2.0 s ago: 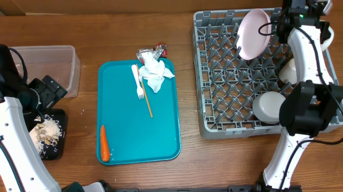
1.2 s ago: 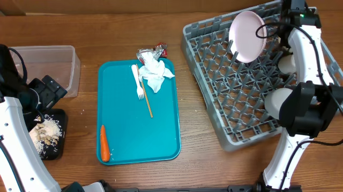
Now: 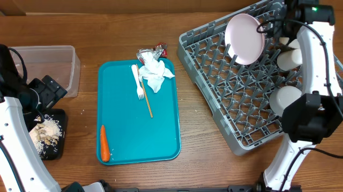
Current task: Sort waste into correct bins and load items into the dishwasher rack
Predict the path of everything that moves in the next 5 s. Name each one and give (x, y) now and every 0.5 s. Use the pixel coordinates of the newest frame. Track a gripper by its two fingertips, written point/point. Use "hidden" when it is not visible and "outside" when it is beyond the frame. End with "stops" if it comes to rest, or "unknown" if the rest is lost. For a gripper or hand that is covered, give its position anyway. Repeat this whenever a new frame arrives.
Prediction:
white bowl: (294, 35) (294, 35) (294, 35) (294, 35) (295, 35) (295, 36) (296, 35) (297, 35) (298, 35) (301, 32) (304, 29)
robot's right gripper: (274, 31)/(302, 31) (290, 34)/(317, 36) (283, 39)/(309, 38) (284, 40)/(307, 39) (284, 34)/(310, 32) (284, 41)/(300, 40) (279, 41)/(292, 40) (310, 33)/(326, 43) (301, 41)/(313, 52) (309, 46)/(309, 46) (321, 37)/(321, 37)

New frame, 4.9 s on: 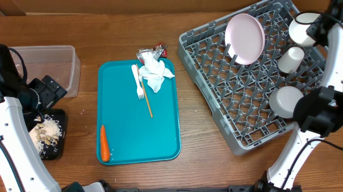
white bowl: (304, 29) (303, 27) (302, 24) (307, 32) (303, 35) (302, 36) (302, 36) (302, 37) (300, 19) (276, 28) (266, 42)
robot's right gripper: (321, 39)/(321, 39) (307, 18)/(307, 18) (313, 24)/(313, 24) (296, 32)/(308, 32) (286, 17)/(310, 21) (289, 23)/(310, 28) (282, 34)/(298, 36) (291, 35)/(291, 35) (292, 7)/(292, 7) (270, 19)/(270, 19) (252, 44)/(252, 44)

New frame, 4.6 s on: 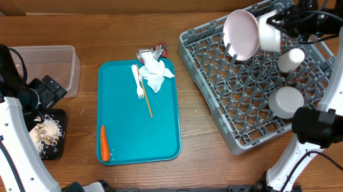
white bowl: (270, 31) (266, 44) (262, 57) (258, 70) (262, 69) (265, 71) (268, 74) (269, 76) hidden (269, 76) (269, 79)
white cup: (291, 60) hidden hidden hidden (291, 60) (291, 60) (291, 60) (291, 60) (291, 60) (291, 60) (293, 68)
grey bowl: (286, 102) (286, 102) (286, 102) (286, 102) (286, 102) (286, 102) (286, 102) (286, 102) hidden (286, 102) (281, 108)
robot's right gripper: (268, 21)/(268, 21) (253, 48)/(253, 48) (267, 56)/(267, 56) (263, 58)/(263, 59) (267, 57)/(267, 57) (289, 63)/(290, 65) (298, 43)/(318, 64) (221, 56)/(248, 56) (194, 87)/(211, 81) (198, 92)/(210, 89) (201, 81)/(203, 81)

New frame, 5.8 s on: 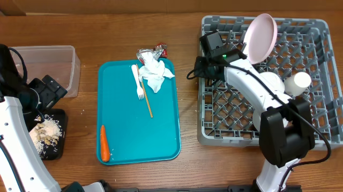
robot's left gripper: (38, 122)/(63, 96) (38, 122)/(63, 96) (38, 122)/(63, 96) (38, 122)/(63, 96) (38, 122)/(63, 96) (38, 122)/(63, 96) (38, 122)/(62, 96) (38, 122)/(63, 96) (39, 120)/(63, 94) (99, 102)/(125, 89) (123, 92)/(157, 87)
robot's right gripper: (203, 71)/(204, 71) (205, 71)/(206, 71) (204, 74)/(206, 74) (199, 77)/(212, 77) (194, 58)/(221, 58) (210, 43)/(243, 49) (266, 89)/(300, 104) (301, 80)/(326, 105) (286, 73)/(309, 96) stops

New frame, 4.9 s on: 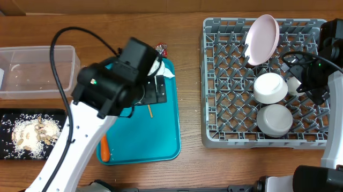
white plastic fork: hidden (138, 82) (137, 82) (136, 83) (134, 83) (131, 83) (125, 73) (104, 54) (96, 54) (161, 48) (209, 40)
robot's left gripper: (125, 95)/(159, 91) (110, 85)/(138, 75) (120, 87)/(141, 80) (122, 88)/(142, 82) (119, 87)/(138, 83) (128, 81)/(131, 80) (128, 83)/(130, 83) (104, 53)/(106, 52) (88, 58)/(91, 56) (160, 48)/(162, 47) (216, 36)/(218, 35)

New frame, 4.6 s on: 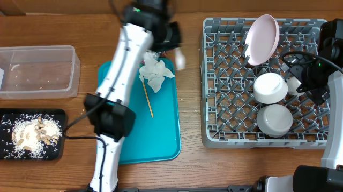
white plastic fork: (176, 47) (217, 38) (212, 43) (213, 53) (213, 55) stops
wooden chopstick: (145, 91) (145, 91) hidden hidden (145, 91) (145, 91) (145, 91) (145, 91) (144, 91) (142, 95) (138, 79)
robot's left gripper: (177, 45)/(179, 44) (215, 34)/(218, 34) (210, 40)/(213, 39) (209, 42)/(215, 41) (181, 53)/(203, 47) (132, 63)/(149, 56) (136, 86)/(152, 82) (138, 94)/(153, 91) (140, 95)/(148, 93) (143, 95)/(143, 95) (136, 84)/(136, 84)

